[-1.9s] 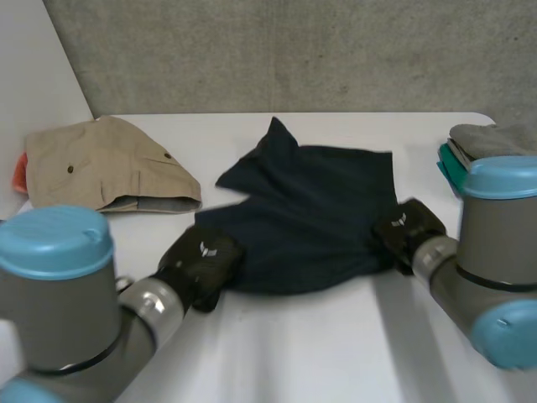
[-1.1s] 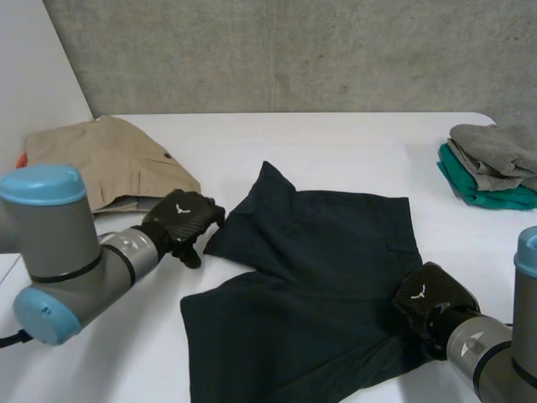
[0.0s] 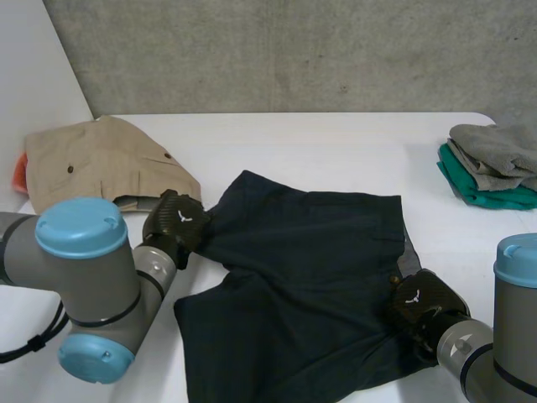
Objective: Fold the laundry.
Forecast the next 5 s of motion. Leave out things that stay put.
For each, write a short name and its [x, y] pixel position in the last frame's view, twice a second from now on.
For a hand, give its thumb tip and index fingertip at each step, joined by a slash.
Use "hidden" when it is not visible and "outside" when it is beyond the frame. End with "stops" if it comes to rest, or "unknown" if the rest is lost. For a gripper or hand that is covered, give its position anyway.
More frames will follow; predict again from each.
dark navy shorts: [300, 295] [300, 285] [304, 285] [308, 286] [309, 245] [309, 230] [329, 235] [328, 241] [305, 246] [304, 250] [304, 250]
left robot hand: [193, 251]/[209, 229] [198, 289]/[227, 260] [226, 314]/[251, 287] [254, 338]/[275, 313] [248, 210]/[266, 165] [234, 181]/[253, 115] [217, 193]/[237, 113] [240, 201]/[262, 118] [285, 210]/[310, 129] [270, 275]/[281, 222] [308, 196]/[369, 95]
right robot hand: [409, 341]/[390, 315] [407, 298]/[390, 272] [420, 300]/[403, 274] [432, 301]/[415, 277] [387, 217]/[373, 176] [391, 229]/[376, 182] [426, 224]/[410, 192] [409, 209]/[392, 167] [357, 221]/[338, 145] [356, 267]/[340, 204] [344, 290]/[326, 210]

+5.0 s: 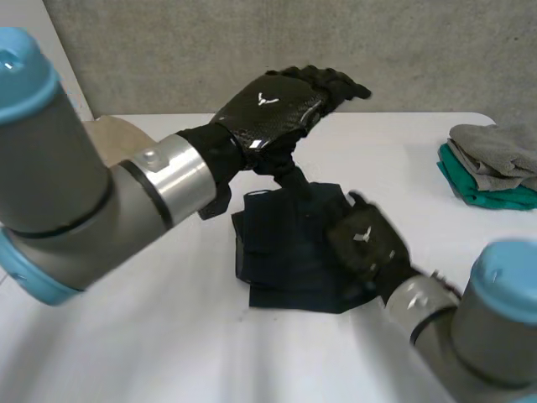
dark navy shorts: [304, 250] [294, 229] [354, 151] [471, 88] [498, 139] stops
khaki shorts: [104, 172] [104, 172] [104, 172] [104, 172] [104, 172] [104, 172] [155, 161] [285, 203] [312, 216] [308, 219] [304, 220]
left robot hand: [308, 196]/[369, 95] [305, 201]/[365, 102] [304, 183]/[363, 78] [310, 164]/[369, 52] [323, 185]/[386, 75] [144, 166]/[176, 94] [159, 150]/[171, 117] [286, 215]/[296, 157] [273, 226]/[285, 174] [221, 217]/[235, 184] [177, 207]/[192, 189]
right robot hand: [344, 290]/[326, 210] [330, 257]/[315, 206] [398, 169]/[381, 136] [512, 67]/[492, 36] outside [457, 165]/[433, 78] [440, 218]/[413, 139] [427, 242]/[427, 174] [393, 260]/[391, 199] [353, 279]/[341, 225] [319, 286]/[300, 247]

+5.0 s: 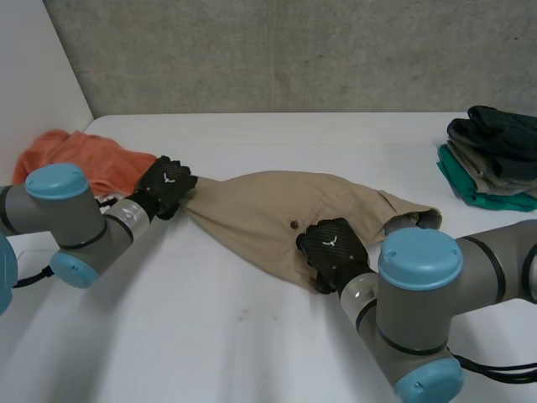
khaki shorts: [304, 220] [281, 160] [176, 201] [197, 248] [193, 249] [289, 235] [284, 242] [285, 228] [279, 228] [274, 228] [270, 228]
left robot hand: [177, 207]/[192, 189] [158, 57]/[170, 35] outside [204, 123]/[211, 102] [192, 126]/[201, 103] [197, 170]/[206, 150] [203, 192]/[212, 172] [198, 164]/[207, 144] [197, 139]/[206, 94] [195, 115]/[205, 45] [185, 133]/[195, 51]
right robot hand: [319, 286]/[300, 247] [385, 124]/[368, 99] [428, 57]/[414, 32] [351, 213]/[330, 147] [279, 250]/[261, 222] [398, 171]/[392, 149] [355, 231]/[356, 162] [347, 163]/[341, 139] [353, 152]/[343, 108] [358, 141]/[345, 76] [370, 175]/[346, 107]

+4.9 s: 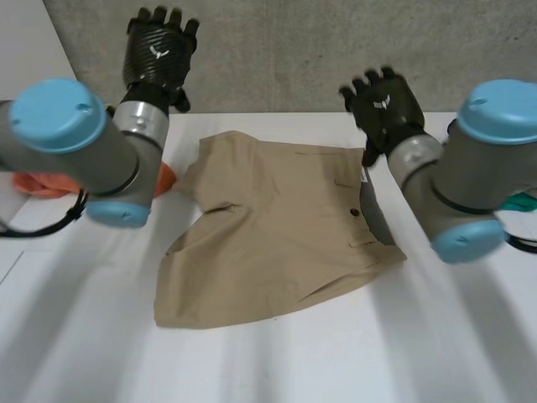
khaki shorts: [270, 228] [270, 229] [273, 231] [290, 237] [314, 228] [324, 228] [332, 235] [317, 243] [300, 250] stops
left robot hand: [185, 108]/[194, 21] [185, 232]/[198, 173] [183, 330]/[201, 294] [186, 304]/[204, 273] [222, 201]/[235, 178] [247, 170]/[267, 107] [235, 184]/[255, 103] [242, 178]/[261, 93] [257, 191]/[275, 107] [269, 236]/[292, 164] [291, 221]/[347, 135]
right robot hand: [368, 163]/[343, 89] [378, 221]/[359, 180] [391, 270]/[376, 255] [410, 270]/[394, 252] [421, 221]/[407, 199] [420, 219]/[406, 163] [455, 236]/[445, 202] [399, 224]/[386, 169] [338, 218]/[320, 138] [365, 247]/[338, 181] [335, 286]/[306, 218]

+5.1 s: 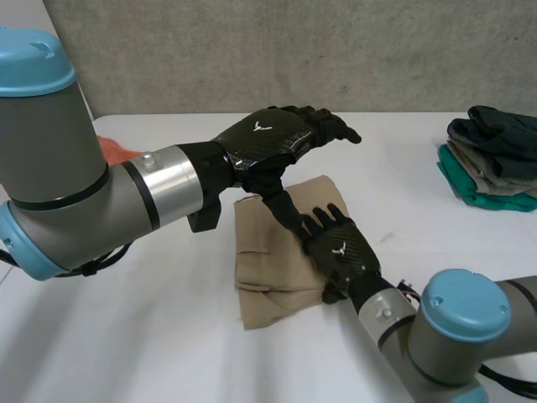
dark navy shorts: [498, 139] [498, 139] [497, 147] [496, 154] stops
khaki shorts: [300, 254] [326, 143] [428, 138] [510, 134] stops
orange towel: [88, 167] [88, 167] [88, 167] [88, 167] [88, 167] [99, 172] [153, 198] [207, 223] [256, 238] [294, 248] [332, 257]
left robot hand: [297, 227]/[359, 140] [294, 184]/[351, 90] [308, 187]/[365, 88] [287, 160]/[331, 58] [122, 128]/[132, 56] [109, 187]/[120, 138] [149, 193]/[159, 151] [188, 198]/[199, 165] [214, 198]/[223, 170] [205, 219]/[216, 193] [196, 240]/[209, 215]
right robot hand: [326, 297]/[297, 230] [366, 144]/[358, 101] outside outside outside [401, 256]/[361, 186] [372, 254]/[344, 199] [342, 251]/[326, 211] [328, 235]/[320, 204] [373, 240]/[351, 200] [418, 246]/[381, 195]

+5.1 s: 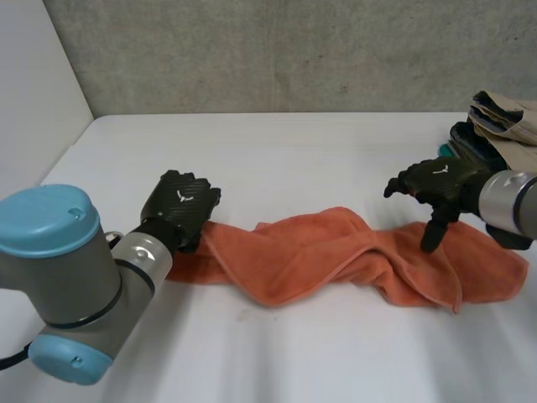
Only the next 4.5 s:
orange towel: [340, 259] [330, 259] [310, 253] [306, 204] [300, 188] [290, 201] [287, 204] [286, 195] [288, 163] [299, 118]
left robot hand: [194, 244]/[207, 220] [177, 243]/[190, 218] [167, 228]/[179, 202] [141, 157]/[154, 129] [141, 158]/[153, 130] [161, 217]/[172, 191] [154, 249]/[163, 228] [131, 210]/[135, 188] [101, 152]/[109, 123] [121, 136]/[131, 105]
right robot hand: [427, 247]/[387, 194] [436, 305]/[412, 242] [436, 264]/[422, 232] [484, 179]/[464, 153] [483, 172]/[461, 147] [440, 225]/[421, 202] [440, 246]/[428, 226] [481, 204]/[467, 183] [521, 137]/[504, 112] [488, 118]/[476, 91]

